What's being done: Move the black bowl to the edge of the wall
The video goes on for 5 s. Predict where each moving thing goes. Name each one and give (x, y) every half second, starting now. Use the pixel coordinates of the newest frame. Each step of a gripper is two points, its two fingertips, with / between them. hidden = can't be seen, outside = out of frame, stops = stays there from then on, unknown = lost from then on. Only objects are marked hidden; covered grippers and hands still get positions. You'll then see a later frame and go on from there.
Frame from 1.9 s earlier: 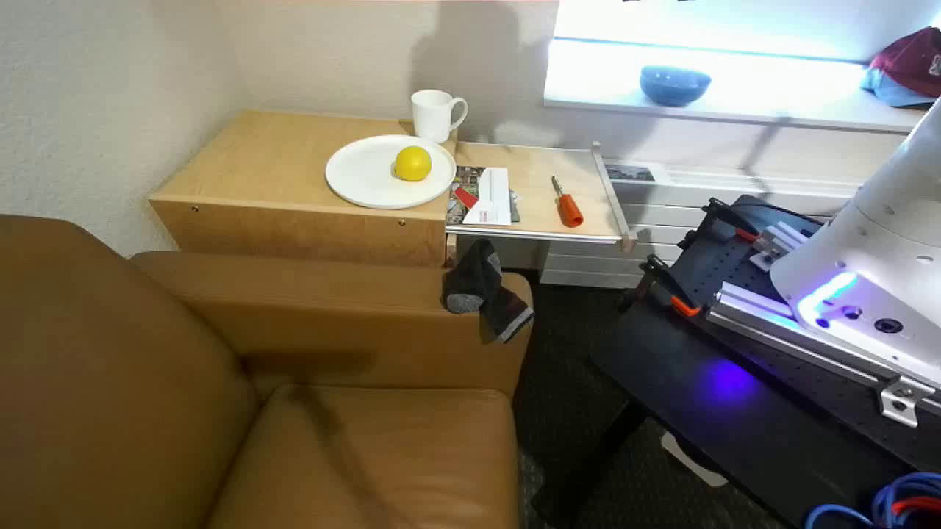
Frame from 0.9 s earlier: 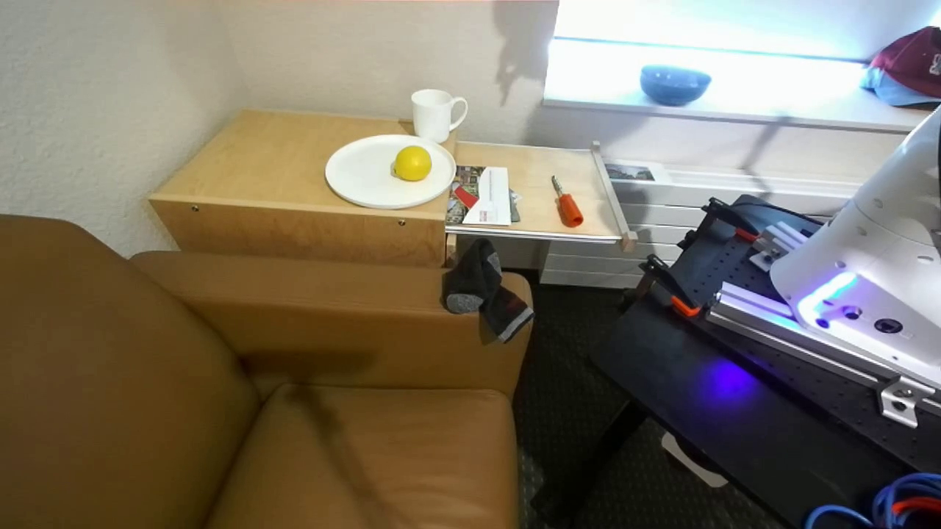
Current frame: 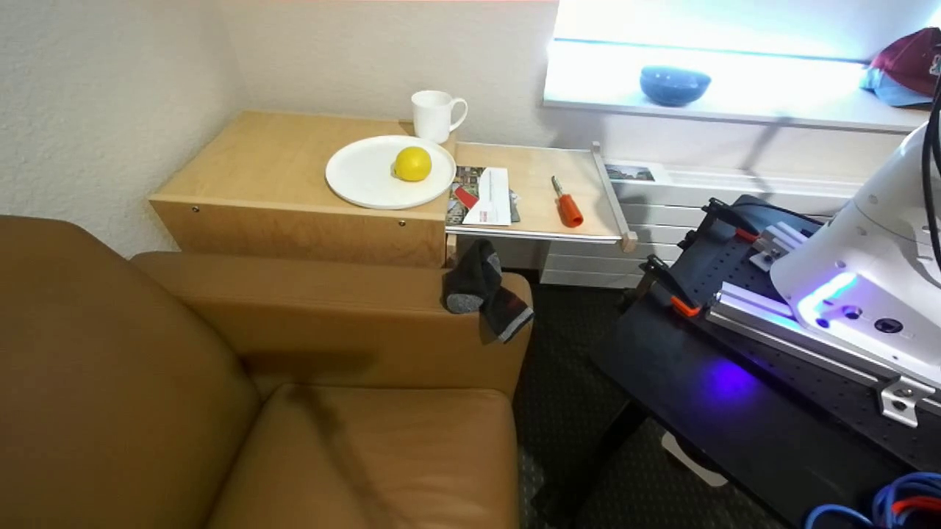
black bowl: (675, 85) (675, 85) (675, 85) (675, 85) (675, 85) (675, 85) (675, 85) (674, 85) (673, 85) (670, 84) (652, 82)
gripper: outside (697, 31)/(665, 20) (702, 35)/(673, 24) (699, 59)/(674, 49) (710, 83)/(688, 70) (708, 88)/(686, 75) (694, 111)/(675, 100) (688, 106)/(677, 99) (689, 101)/(685, 98) (684, 100)/(680, 97) (661, 90)/(657, 88)

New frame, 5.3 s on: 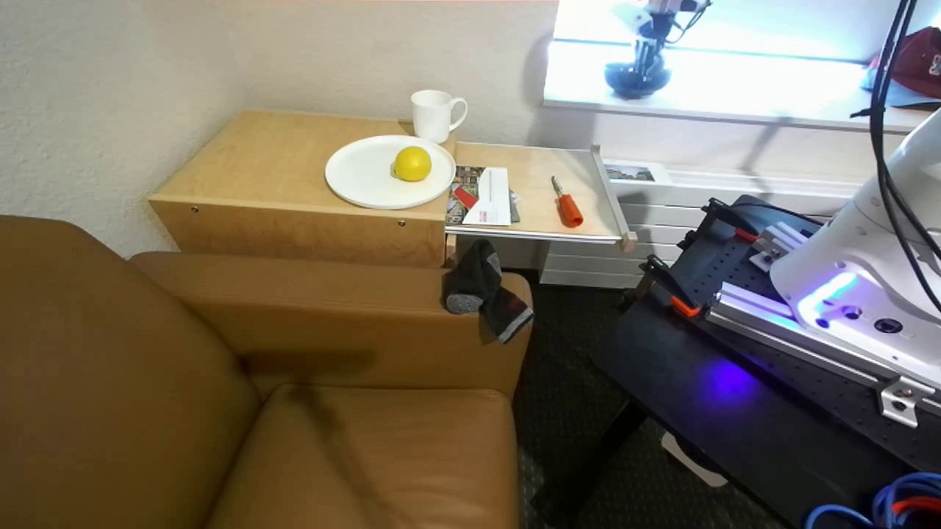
black bowl: (637, 79) (628, 79) (620, 78) (604, 76) (592, 75) (593, 75) stops
gripper: (641, 88)/(638, 85) (623, 86)/(619, 83) (617, 92)/(614, 89) (607, 90)/(604, 86) (597, 77)/(594, 73) (602, 96)/(599, 91) (610, 93)/(607, 89) (618, 95)/(613, 87) (611, 93)/(607, 86) (633, 97)/(620, 79) (673, 74)/(648, 57)

